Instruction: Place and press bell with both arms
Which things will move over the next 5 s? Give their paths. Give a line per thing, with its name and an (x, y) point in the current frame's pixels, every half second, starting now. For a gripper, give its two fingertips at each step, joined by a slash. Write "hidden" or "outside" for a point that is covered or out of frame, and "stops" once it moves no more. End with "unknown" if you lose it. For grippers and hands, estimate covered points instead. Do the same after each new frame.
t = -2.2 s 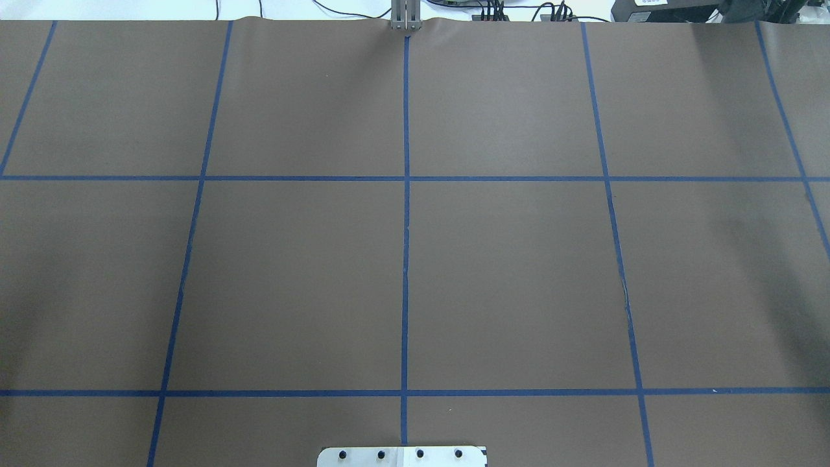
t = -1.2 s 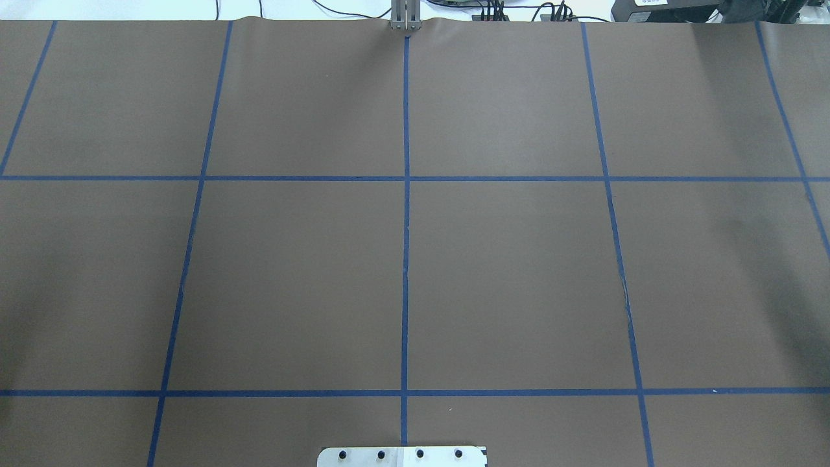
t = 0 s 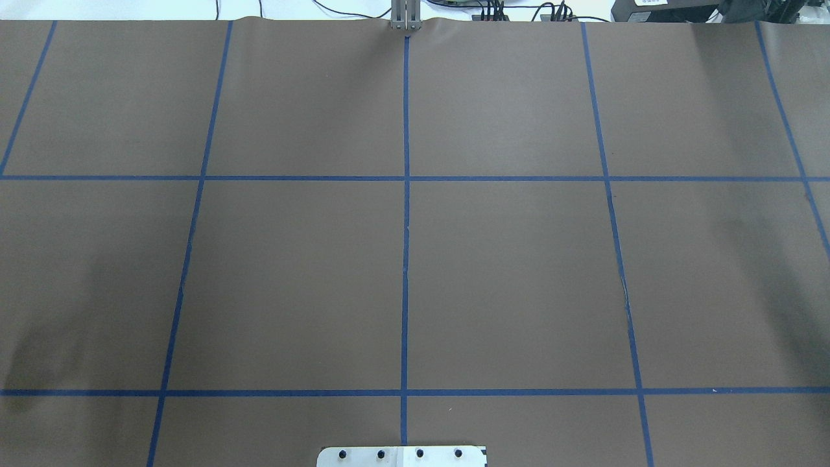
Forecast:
light blue bell: hidden (85, 307) (226, 232) (320, 240) (399, 247) (402, 250) (405, 253) (405, 256) stops
robot's left gripper: outside (75, 293)/(108, 298) (211, 222)/(248, 227) (346, 223)/(381, 226) (380, 241)/(413, 242) (384, 242)/(417, 244) (386, 246)/(419, 248) (387, 250)/(420, 252) (388, 253)/(423, 255) (387, 235)/(428, 237) (351, 164)/(396, 162)
robot's right gripper: outside outside outside outside outside outside outside outside outside (815, 190)/outside (717, 161)/(762, 152)

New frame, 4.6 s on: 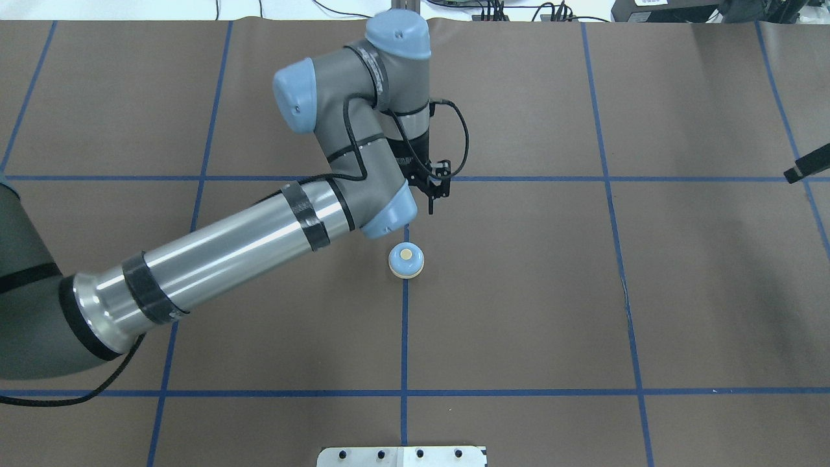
robot's left gripper: (385, 214)/(428, 215) (319, 152)/(365, 149) (198, 143)/(243, 142) (148, 151)/(193, 152) (144, 152)/(190, 152) (144, 152)/(190, 152) (145, 152)/(191, 152) (142, 152)/(189, 153) (112, 164)/(160, 165) (19, 171)/(68, 179) outside
robot's right gripper: (794, 179)/outside (671, 157)/(718, 151) (498, 189)/(544, 193) (421, 227)/(430, 228) (409, 253)/(409, 253) (407, 262)/(407, 262) (402, 259)/(402, 259) (451, 229)/(451, 229) (592, 198)/(592, 198) (774, 183)/(774, 183) outside

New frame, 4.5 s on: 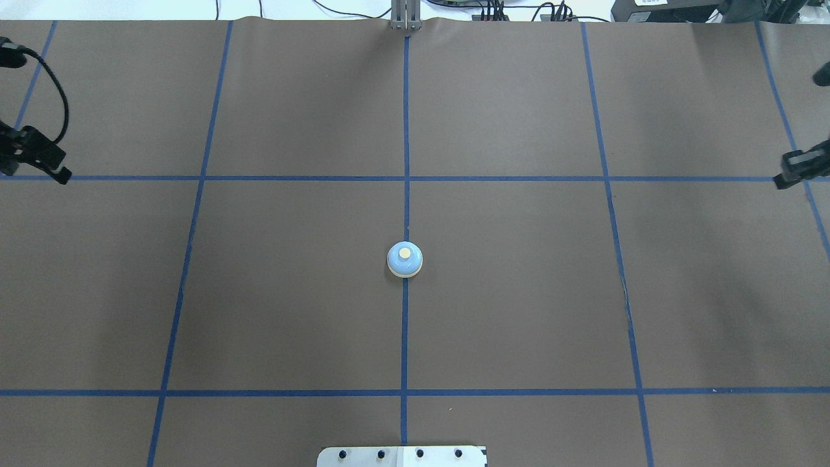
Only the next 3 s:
robot's left gripper: (16, 171)/(65, 179) outside outside outside outside outside outside
robot's right gripper: (777, 183)/(777, 183) outside outside outside outside outside outside

